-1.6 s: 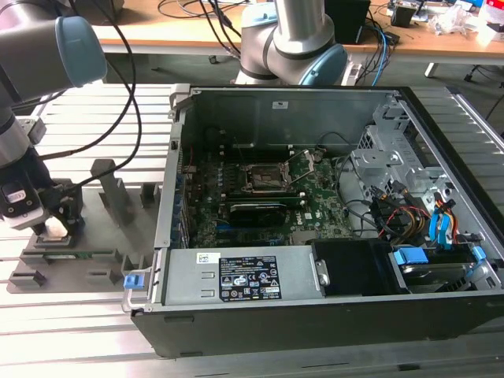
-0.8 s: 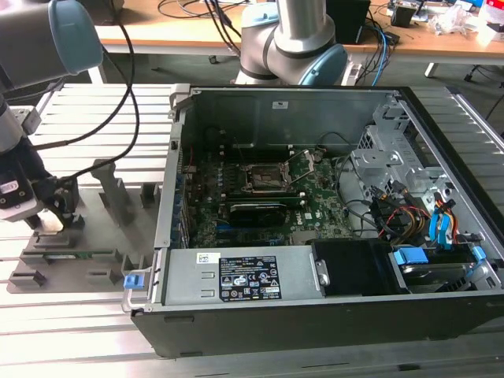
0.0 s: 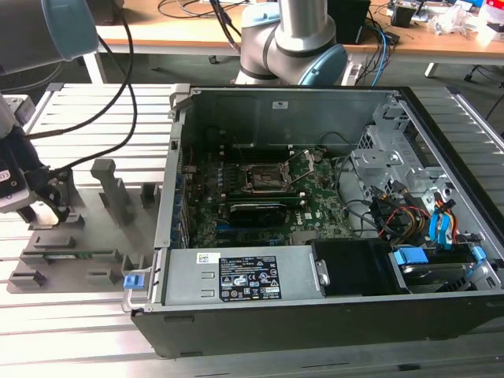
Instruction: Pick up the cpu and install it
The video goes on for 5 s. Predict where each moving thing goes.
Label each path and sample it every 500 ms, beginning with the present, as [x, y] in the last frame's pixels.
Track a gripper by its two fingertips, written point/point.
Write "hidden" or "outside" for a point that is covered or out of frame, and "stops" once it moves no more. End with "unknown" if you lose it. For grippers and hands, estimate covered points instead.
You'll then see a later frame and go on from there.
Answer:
square silver CPU chip: [45, 217] [42, 213] [39, 210] [36, 207] [33, 203] [29, 198] [26, 195] [23, 191] [20, 187] [15, 181] [10, 172]
gripper: [66, 222]/[37, 223] [63, 218]/[33, 219] [61, 215]/[31, 217] [59, 212]/[29, 214] [55, 207]/[25, 209] [53, 203]/[22, 205] [51, 200]/[19, 202] [49, 197]/[16, 198] [45, 191]/[12, 193] [40, 184]/[6, 186] [36, 177]/[1, 179]

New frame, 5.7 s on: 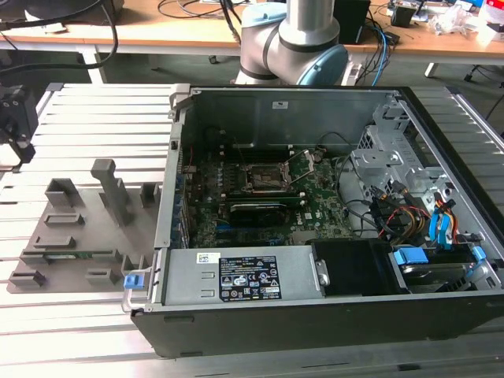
square silver CPU chip: [3, 158] [5, 148] [5, 138] [5, 125] [2, 116] [8, 112] [21, 112] [44, 111] [60, 111] [76, 111] [94, 110]
gripper: [30, 163]/outside [32, 154]/outside [35, 146]/outside [31, 132]/outside [25, 121]/outside [34, 121]/outside [51, 120]/[15, 121] [73, 120]/[37, 121] [86, 119]/[51, 120] [103, 119]/[68, 120] [120, 118]/[86, 119]

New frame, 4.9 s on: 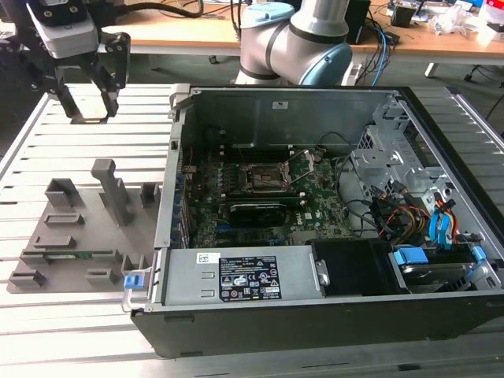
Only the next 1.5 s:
square silver CPU chip: [91, 110] [109, 110] [124, 110] [139, 110]
gripper: [118, 118]/[83, 119] [135, 118]/[101, 119] [144, 118]/[110, 118] [162, 117]/[129, 118]

